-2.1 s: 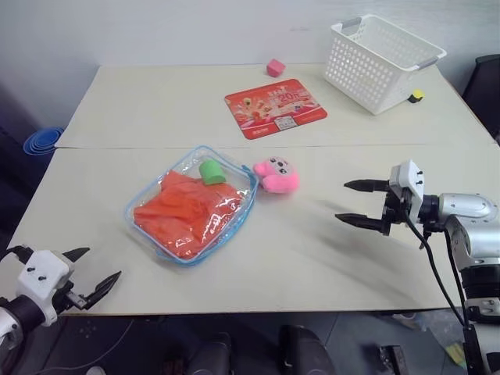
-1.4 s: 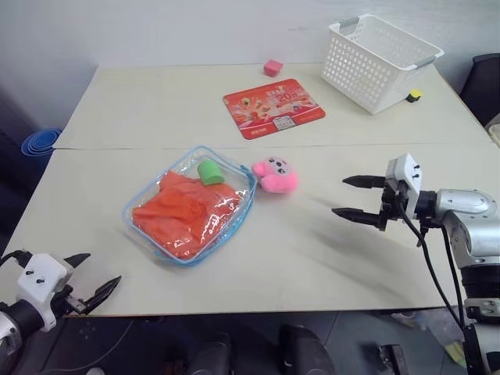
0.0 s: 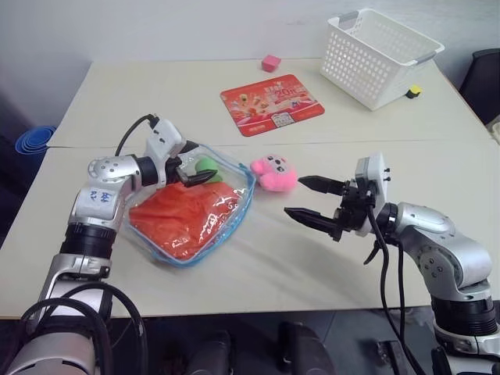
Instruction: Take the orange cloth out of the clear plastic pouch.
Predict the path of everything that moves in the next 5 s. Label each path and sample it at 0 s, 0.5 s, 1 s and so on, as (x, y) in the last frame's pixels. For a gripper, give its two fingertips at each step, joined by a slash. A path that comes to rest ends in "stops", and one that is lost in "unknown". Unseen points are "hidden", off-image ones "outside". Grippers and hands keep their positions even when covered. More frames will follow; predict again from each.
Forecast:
green foam block: (209, 170) (221, 180) (263, 196) (260, 196) (258, 196) (274, 193) (371, 189) (467, 186) hidden hidden hidden
clear plastic pouch with blue trim: (192, 205) (192, 205) (192, 205) (192, 205) (188, 204) (184, 203) (184, 203) (184, 203) (190, 202) (196, 200) (202, 197)
orange cloth: (184, 213) (184, 213) (184, 213) (184, 213) (183, 213) (180, 213) (180, 213) (180, 213) (185, 211) (190, 208) (195, 205)
left gripper: (199, 145)/(218, 171) (208, 160)/(218, 187) (223, 162)/(233, 191) (240, 171)/(245, 209) (200, 175)/(205, 216) (206, 177)/(214, 217) (233, 181)/(239, 223) (260, 185)/(265, 230) (234, 214)/(243, 247) (207, 242)/(218, 260) (209, 243)/(213, 247)
right gripper: (298, 180)/(284, 209) (305, 178)/(290, 207) (305, 178)/(289, 208) (313, 193)/(295, 218) (266, 196)/(246, 208) (281, 193)/(264, 200) (369, 192)/(348, 195) (457, 190)/(432, 190) (387, 192)/(379, 212) (322, 195)/(333, 238) (324, 197)/(333, 240)

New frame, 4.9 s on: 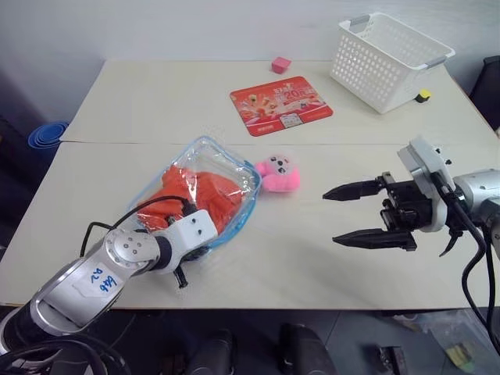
clear plastic pouch with blue trim: (196, 198) (226, 194) (265, 199) (275, 197) (274, 195) (269, 195) (269, 195) (266, 195) (269, 197) (274, 197) (274, 197)
orange cloth: (190, 206) (217, 199) (251, 197) (260, 194) (261, 193) (255, 192) (255, 192) (253, 192) (256, 194) (262, 195) (262, 195)
pink plush toy: (278, 173) (300, 173) (350, 194) (360, 195) (359, 195) (355, 193) (358, 194) (328, 210) (310, 241) (304, 254) (309, 255)
left gripper: (206, 244)/(210, 248) (222, 238)/(223, 242) (229, 228)/(227, 232) (235, 217)/(232, 229) (233, 203)/(228, 245) (228, 185)/(234, 229) (227, 184)/(233, 227) (234, 191)/(240, 235) (251, 201)/(255, 244) (283, 213)/(281, 255) (310, 227)/(299, 266)
right gripper: (323, 197)/(332, 239) (328, 199)/(337, 241) (345, 202)/(348, 242) (354, 202)/(352, 240) (361, 197)/(352, 229) (375, 177)/(355, 191) (372, 184)/(362, 191) (344, 197)/(338, 209) (314, 232)/(317, 258) (300, 240)/(308, 284) (371, 199)/(367, 247)

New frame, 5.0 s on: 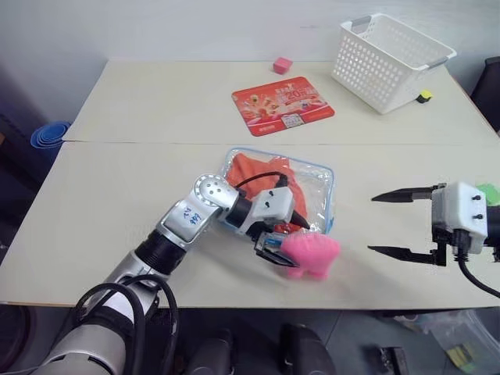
clear plastic pouch with blue trim: (274, 197) (275, 196) (274, 196) (270, 195) (280, 195) (290, 199) (285, 198) (288, 198) (292, 199) (294, 198) (296, 197)
orange cloth: (262, 195) (262, 194) (261, 193) (257, 191) (266, 191) (275, 197) (271, 196) (274, 197) (278, 197) (281, 195) (283, 194)
pink plush toy: (309, 255) (295, 265) (295, 263) (296, 263) (253, 242) (177, 230) (166, 215) (182, 227) stops
left gripper: (310, 227)/(299, 266) (293, 248)/(290, 266) (294, 246)/(291, 262) (295, 245)/(293, 262) (245, 232)/(248, 242) (169, 223)/(174, 230) (158, 206)/(162, 214) (152, 187)/(174, 215) (189, 175)/(204, 200) (224, 197)/(231, 211) (259, 220)/(258, 223)
right gripper: (371, 199)/(367, 247) (336, 206)/(337, 246) (320, 227)/(322, 249) (314, 231)/(317, 235) (330, 225)/(334, 229) (348, 222)/(352, 226) (346, 218)/(348, 227) (370, 223)/(371, 262) (362, 222)/(356, 261) (347, 223)/(336, 260) (332, 225)/(316, 260)

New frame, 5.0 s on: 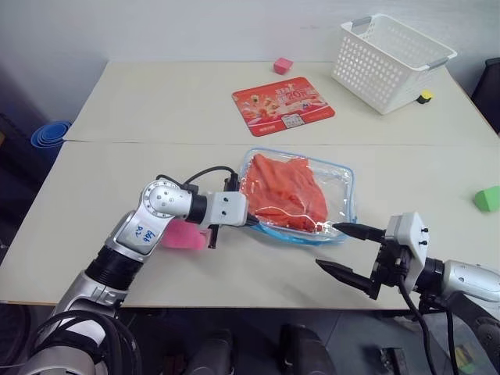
green foam block: (487, 198) (484, 195) (484, 195) (484, 195) (484, 195) (484, 195) (484, 195) (484, 195) (482, 193) stops
clear plastic pouch with blue trim: (296, 197) (295, 195) (298, 195) (298, 195) (298, 195) (298, 195) (303, 192) (297, 190) stops
orange cloth: (283, 194) (284, 193) (285, 194) (285, 194) (285, 194) (285, 193) (291, 191) (287, 190) (285, 188) (282, 187) (295, 209)
pink plush toy: (184, 227) (191, 227) (192, 227) (192, 227) (192, 227) (192, 227) (200, 227) (200, 227) (200, 227) (203, 229) (212, 227)
left gripper: (259, 220)/(258, 223) (265, 198)/(265, 205) (248, 217)/(248, 236) (259, 202)/(255, 231) (266, 202)/(262, 228) (264, 216)/(262, 220) (277, 198)/(277, 203) (279, 205)/(279, 209) (280, 205)/(280, 209) (284, 202)/(284, 205) (279, 185)/(279, 188)
right gripper: (332, 225)/(316, 260) (328, 229)/(315, 255) (320, 243)/(314, 261) (326, 233)/(312, 271) (326, 232)/(312, 270) (324, 229)/(310, 267) (298, 231)/(295, 241) (306, 209)/(298, 225) (303, 190)/(292, 225) (277, 191)/(273, 218) (290, 227)/(293, 231)

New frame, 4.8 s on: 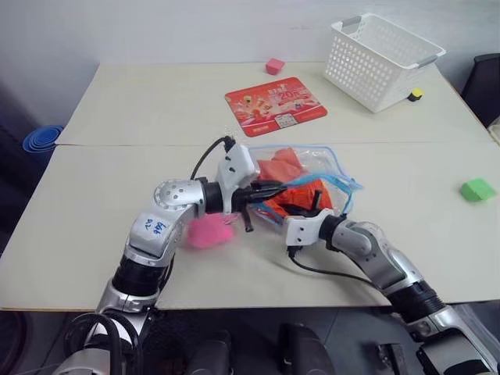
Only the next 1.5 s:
clear plastic pouch with blue trim: (298, 187) (296, 185) (278, 188) (283, 193)
orange cloth: (290, 187) (302, 242) (410, 218) (407, 197)
pink plush toy: (209, 227) (216, 225) (211, 234) (211, 242)
left gripper: (286, 184)/(287, 187) (268, 186)/(268, 189) (246, 195)/(247, 198) (257, 207)/(258, 212)
right gripper: (280, 205)/(284, 210) (305, 260)/(308, 264) (413, 235)/(417, 239) (413, 213)/(415, 217)

